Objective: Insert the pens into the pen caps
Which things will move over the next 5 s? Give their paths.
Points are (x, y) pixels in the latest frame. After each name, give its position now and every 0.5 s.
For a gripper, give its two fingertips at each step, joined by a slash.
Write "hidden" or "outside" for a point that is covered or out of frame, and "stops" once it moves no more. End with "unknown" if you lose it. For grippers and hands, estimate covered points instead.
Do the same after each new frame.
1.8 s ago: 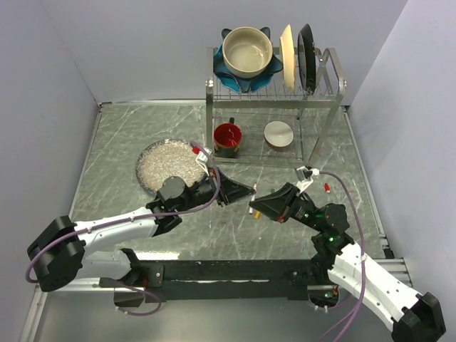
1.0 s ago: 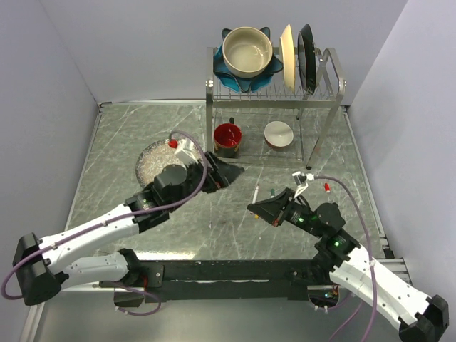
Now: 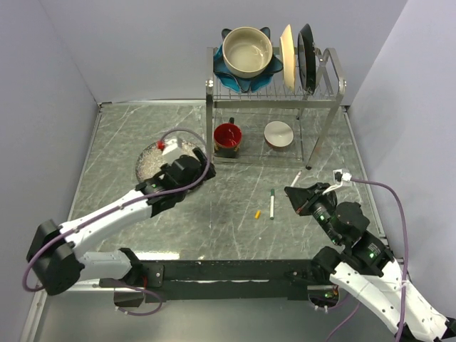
white pen with red tip: (291, 185) (277, 186) (263, 187) (259, 187) (255, 185) (221, 176) (209, 179) (207, 178) (206, 178) (204, 177) (202, 177)
robot's left gripper: (190, 176)/(212, 165) (244, 181)/(257, 186) (257, 182)/(262, 190) (263, 184)/(265, 188) (261, 183)/(261, 183) (226, 173)/(226, 173) (212, 177)/(212, 177) (210, 177)/(211, 177) stops
robot's right gripper: (286, 187)/(287, 187) (274, 183)/(274, 183) (258, 191)/(258, 191) (254, 192)/(254, 192) (251, 189)/(256, 187) (289, 168)/(295, 177) (333, 187)/(330, 200) (334, 179)/(327, 190) (331, 183)/(324, 192) (329, 186)/(326, 189) (329, 189)/(328, 191)

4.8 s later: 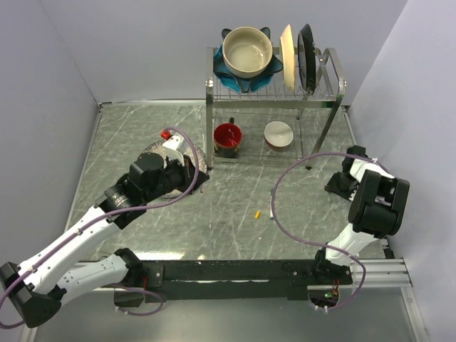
white pen with red tip: (203, 177) (200, 177) (197, 176) (185, 176) (184, 176) (184, 176) (185, 177) (197, 188) (212, 200) stops
red pen cap: hidden hidden (255, 190) (242, 215) (242, 214) (243, 213) (243, 212) (241, 189) (239, 164) (232, 168) (225, 172)
robot's left gripper: (207, 176)/(207, 176) (205, 175)/(206, 175) (200, 173)/(201, 173) (187, 172)/(187, 172) (186, 172)/(186, 172) (186, 172)/(186, 172) (186, 172)/(186, 172) (206, 189)/(206, 190) (217, 198)/(218, 199) stops
robot's right gripper: (329, 188)/(328, 190) (317, 188)/(317, 190) (260, 186)/(261, 186) (241, 213)/(243, 213) (242, 213)/(246, 212) (241, 211)/(246, 211) (243, 209)/(245, 209) (239, 187)/(241, 187) (237, 160)/(238, 160) (229, 166)/(229, 165) (221, 171)/(222, 170)

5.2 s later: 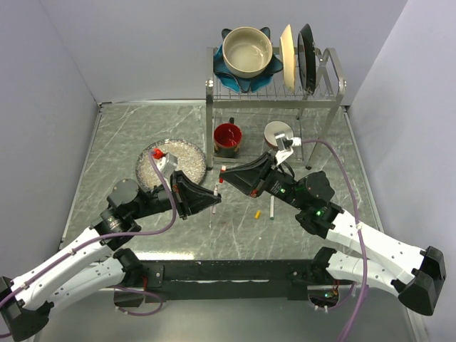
white pen with red tip: (215, 199) (216, 199) (216, 199) (215, 199) (215, 200) (218, 202) (221, 203) (225, 200) (223, 195) (217, 196) (215, 195)
red pen cap: (222, 175) (220, 175) (219, 175) (218, 175) (218, 181) (221, 185) (226, 188) (230, 185) (228, 180) (223, 181) (220, 179)
robot's right gripper: (221, 172)/(221, 171) (217, 174)/(218, 173) (217, 172)/(218, 171) (217, 172)/(218, 171) (216, 178)/(217, 177) (218, 184)/(219, 183) (223, 187)/(224, 186) (228, 185)/(229, 185) (226, 182)/(226, 182) (221, 184)/(222, 184) (215, 180)/(216, 179)

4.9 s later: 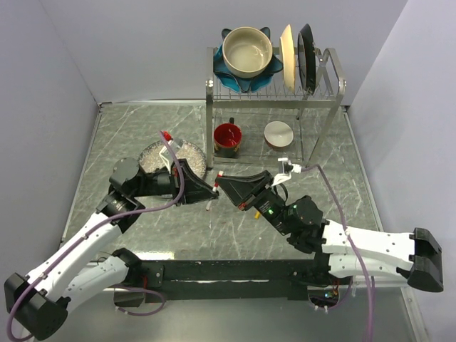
white pen with red tip: (213, 194) (226, 196) (241, 212) (238, 208) stops
red pen cap: (218, 179) (232, 180) (242, 199) stops
robot's left gripper: (217, 192)/(217, 192) (204, 175)/(208, 191) (175, 169)/(193, 177) (161, 168)/(181, 173) (152, 169)/(174, 166) (132, 188)/(153, 172) (119, 216)/(128, 194) (108, 210)/(116, 187) (127, 168)/(147, 168) (134, 150)/(150, 168) (113, 186)/(123, 206)
robot's right gripper: (214, 181)/(215, 180) (230, 180)/(231, 179) (245, 197)/(247, 197) (238, 195)/(239, 195) (240, 194)/(245, 195) (244, 185)/(251, 186) (237, 191)/(243, 191) stops

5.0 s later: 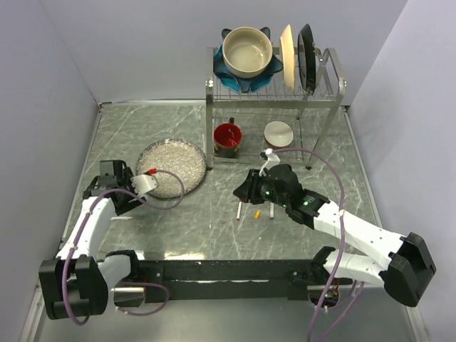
white pen with yellow tip: (118, 219) hidden hidden hidden hidden (128, 212) (149, 198) (176, 183) (191, 184) stops
robot's left gripper: (113, 186)/(123, 206) (112, 202)/(121, 221) (116, 208)/(123, 223) (122, 216)/(126, 224) (124, 216)/(126, 219) (137, 195)/(139, 197) (151, 189)/(153, 190) (178, 161)/(180, 163) (189, 176)/(190, 177) (190, 180)/(190, 181) (193, 181)/(195, 186)
robot's right gripper: (234, 191)/(239, 191) (238, 188)/(243, 188) (240, 187)/(245, 186) (242, 186)/(248, 186) (243, 186)/(248, 186) (243, 187)/(248, 186) (237, 192)/(244, 191) (224, 204)/(229, 196) (197, 206)/(202, 199) (191, 201)/(191, 201) (188, 200)/(189, 199)

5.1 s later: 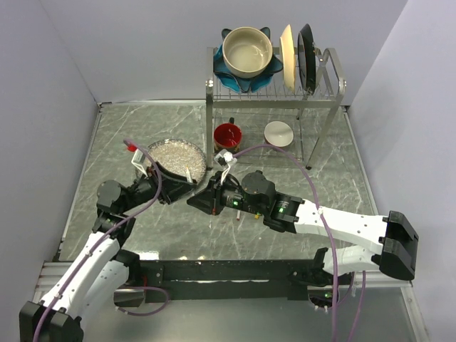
robot's right gripper: (188, 200)/(189, 199) (198, 209)/(202, 206) (246, 208)/(252, 209) (259, 206)/(265, 206) (253, 210)/(260, 204) (253, 214)/(259, 206) (255, 219)/(260, 211) (252, 210)/(258, 206) (249, 205)/(256, 208) (251, 211)/(255, 217) (251, 206)/(260, 217)

